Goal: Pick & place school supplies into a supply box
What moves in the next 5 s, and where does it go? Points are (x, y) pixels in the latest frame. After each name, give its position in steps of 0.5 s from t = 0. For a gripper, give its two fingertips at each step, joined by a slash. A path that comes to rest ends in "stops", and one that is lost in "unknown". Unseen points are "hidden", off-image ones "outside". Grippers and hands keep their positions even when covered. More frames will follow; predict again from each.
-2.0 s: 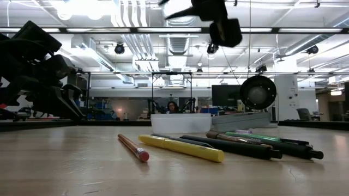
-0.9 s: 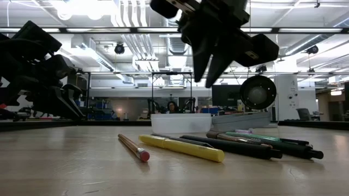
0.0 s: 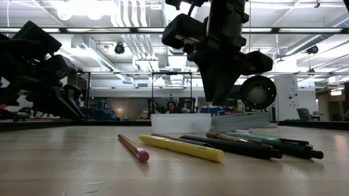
brown pen: (238, 140) (241, 140) (244, 141) (245, 141) (231, 137) (191, 116) (166, 92) (171, 89) (180, 98) (189, 107) (195, 113)
translucent purple pen: (267, 137) (273, 138) (279, 138) stops
green pen: (252, 137) (256, 137) (259, 138) stops
black pen with scale logo: (274, 146) (278, 146) (282, 146) (283, 146) stops
white plastic supply box: (181, 123) (181, 123) (181, 123) (181, 123) (181, 123) (181, 123) (181, 123) (182, 123) (185, 123) (187, 123) (189, 122)
gray box lid: (241, 121) (241, 121) (241, 121) (241, 121) (241, 121) (241, 121) (241, 121) (242, 122) (244, 123) (247, 124) (249, 124)
robot's right gripper: (210, 101)/(217, 103) (209, 124)/(215, 125) (213, 145)/(221, 146) (212, 142)/(218, 143) (212, 140)/(214, 140) (167, 107)/(167, 107) (154, 66)/(155, 67) (164, 80)/(165, 80) (176, 95)/(177, 95) (189, 102)/(190, 102) (193, 104)/(198, 104)

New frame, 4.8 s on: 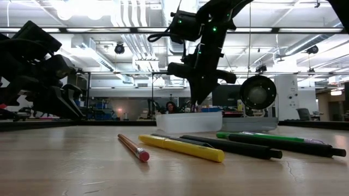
translucent purple pen: (281, 139) (281, 139) (281, 139) (281, 139) (281, 139) (281, 139) (281, 139) (281, 139) (281, 139) (285, 139) (291, 139)
robot's right gripper: (194, 104)/(197, 104) (189, 102)/(194, 103) (181, 95)/(185, 96) (179, 91)/(185, 94) (177, 85)/(184, 89) (185, 78)/(192, 82) (224, 92)/(232, 94) (240, 103)/(246, 104) (244, 118)/(252, 119) (252, 134)/(259, 134) (254, 139)/(261, 139)

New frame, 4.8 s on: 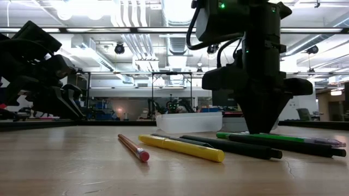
translucent purple pen: (291, 139) (291, 139) (289, 138) (284, 136) hidden hidden hidden hidden hidden (268, 137) (261, 136)
green pen: (260, 138) (260, 138) (260, 138) (258, 138) (249, 137) stops
robot's right gripper: (256, 139)/(262, 138) (254, 139)/(261, 139) (251, 138)/(256, 138) (240, 130)/(240, 130) (198, 96)/(198, 96) (208, 101)/(208, 101) (221, 112)/(228, 113) (231, 120)/(241, 121) (242, 129)/(251, 129) (254, 143)/(262, 143) (256, 141)/(257, 141)

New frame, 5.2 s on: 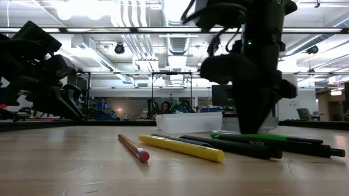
translucent purple pen: (256, 135) (209, 106) (195, 102) (192, 102) (193, 103) hidden hidden hidden hidden hidden hidden
robot's right gripper: (245, 137)/(246, 137) (199, 105)/(200, 105) (188, 98)/(189, 98) (187, 97)/(187, 97) (189, 102)/(189, 102) (190, 106)/(194, 106) (189, 106)/(193, 107) (180, 102)/(184, 104) (178, 98)/(184, 100) (182, 92)/(190, 96) (171, 79)/(180, 85)

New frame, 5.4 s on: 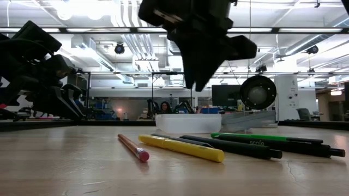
green pen: (249, 137) (249, 137) (249, 137) (249, 137) (249, 137) (249, 137) (250, 137) (252, 137) (252, 137) (252, 136) (228, 119)
robot's right gripper: (191, 88)/(197, 90) (203, 100)/(210, 101) (211, 103)/(217, 103) (226, 114)/(233, 113) (222, 114)/(229, 114) (227, 122)/(234, 121) (230, 129)/(237, 128) (239, 143)/(247, 142) (235, 142)/(241, 142) (238, 141)/(239, 141) (209, 119)/(210, 119)

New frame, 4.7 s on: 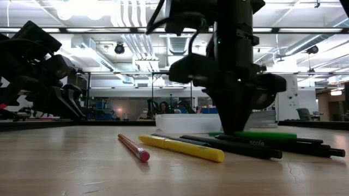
green pen: (252, 135) (216, 104) (193, 80) (194, 99) (202, 110) hidden hidden hidden hidden hidden hidden
robot's right gripper: (230, 136)/(232, 136) (192, 98)/(193, 98) (186, 76)/(187, 77) (185, 97)/(185, 97) (196, 110)/(197, 110) (196, 111)/(200, 111) (191, 107)/(196, 108) (187, 103)/(191, 103) (185, 100)/(191, 102) (185, 96)/(191, 98) (188, 88)/(196, 92)

